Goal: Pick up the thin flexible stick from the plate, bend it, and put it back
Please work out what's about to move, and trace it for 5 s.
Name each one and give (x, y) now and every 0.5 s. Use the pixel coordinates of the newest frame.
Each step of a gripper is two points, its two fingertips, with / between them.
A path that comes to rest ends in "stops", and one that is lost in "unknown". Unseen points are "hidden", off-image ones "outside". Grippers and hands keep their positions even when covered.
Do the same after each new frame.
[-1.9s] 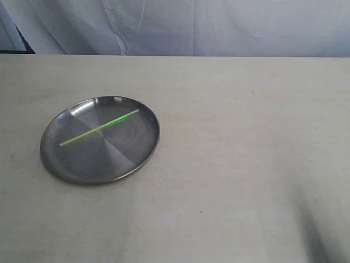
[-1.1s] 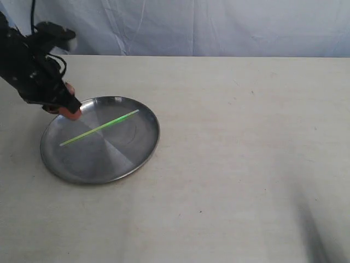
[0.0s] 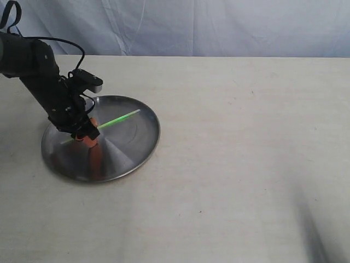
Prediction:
green glow stick: (101, 127) (97, 128) (97, 128) (97, 117) (98, 114) (97, 111) (86, 111) (86, 118) (113, 106) (146, 88) (179, 101)
round metal plate: (101, 139) (101, 139) (101, 140) (101, 140) (101, 140) (101, 140) (101, 140) (95, 142) stops
robot's left gripper: (77, 135)/(95, 147) (83, 146)/(85, 147) (84, 149)/(85, 150) (93, 123)/(94, 124) (100, 116)/(100, 116) (96, 109)/(112, 118) (81, 113)/(98, 122) (86, 126)/(88, 127) (101, 114)/(103, 115) (151, 101)/(152, 102) (182, 114)/(183, 115)

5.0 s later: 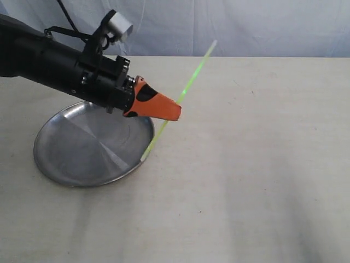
green glow stick: (179, 101) (197, 100) (197, 97) (199, 101) (200, 107) (200, 101) (200, 102) (203, 107) (204, 112) (205, 105) (208, 91)
robot's left gripper: (182, 114)/(183, 115) (200, 119)/(201, 120) (202, 114)/(203, 115) (203, 113)/(204, 114) (207, 121)/(208, 122) (189, 142)/(195, 153) (192, 147)/(192, 148) (196, 147)/(196, 148) (206, 137)/(206, 138) (213, 119)/(214, 120) (219, 101)/(220, 102)
robot's right gripper: outside (249, 41)/(262, 66) (226, 29)/(239, 55) (203, 36)/(222, 56) (203, 56)/(204, 57) (203, 48)/(204, 49) (204, 53)/(204, 53) (207, 64)/(208, 65) (202, 90)/(202, 90) (198, 94)/(199, 94) (197, 86)/(197, 87)

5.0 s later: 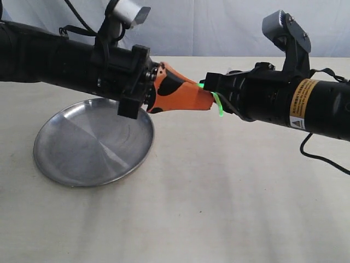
green glow stick: (208, 91) (209, 88) (205, 91) (201, 95) (200, 100) (199, 115) (197, 119) (196, 121) (196, 122) (197, 124) (202, 121)
robot's left gripper: (219, 101)/(220, 102) (217, 95)/(218, 95) (206, 96)/(207, 96) (201, 99)/(202, 99) (201, 105)/(202, 105) (198, 118)/(199, 117) (196, 121)/(197, 120) (194, 120)/(195, 120) (196, 121)/(197, 121) (197, 125)/(198, 124) (203, 125)/(204, 124)
robot's right gripper: (197, 86)/(197, 87) (198, 83)/(198, 83) (195, 84)/(196, 84) (194, 87)/(194, 87) (193, 93)/(194, 93) (193, 111)/(194, 111) (194, 119)/(195, 118) (196, 125)/(196, 124) (198, 130)/(198, 129) (198, 131)/(199, 130) (196, 138)/(197, 137)

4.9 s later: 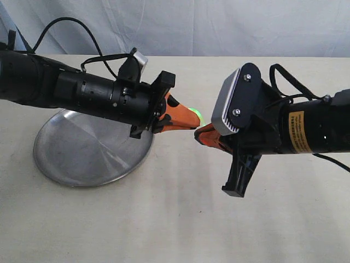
green glow stick: (202, 121) (204, 119) (203, 119) (204, 117) (200, 116) (184, 125) (174, 134) (144, 115) (110, 123) (86, 144) (94, 154)
robot's left gripper: (202, 126)/(203, 125) (205, 122)/(206, 121) (207, 123)/(208, 123) (213, 118)/(213, 117) (208, 117)/(209, 116) (156, 97)/(156, 96) (120, 64)/(120, 64) (46, 15)/(46, 14) outside outside outside
robot's right gripper: (196, 138)/(197, 136) (197, 138)/(197, 136) (191, 149)/(191, 147) (204, 134)/(205, 133) (207, 131)/(207, 130) (173, 122)/(174, 122) (173, 132)/(174, 131) (143, 100)/(144, 100) (103, 96)/(104, 96) (88, 105)/(107, 109) (135, 60)/(150, 62)

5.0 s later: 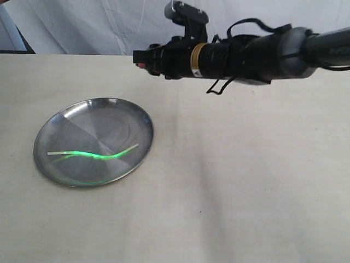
robot's left gripper: outside (3, 22)/(3, 22) (16, 26)/(17, 26) (16, 26)/(17, 26) (16, 26)/(17, 26) (19, 36)/(19, 36) (21, 46)/(21, 46) (20, 30)/(21, 31) outside outside outside
robot's right gripper: (135, 60)/(150, 62) (171, 30)/(171, 30) (246, 56)/(246, 56) (281, 16)/(281, 16) outside outside stops

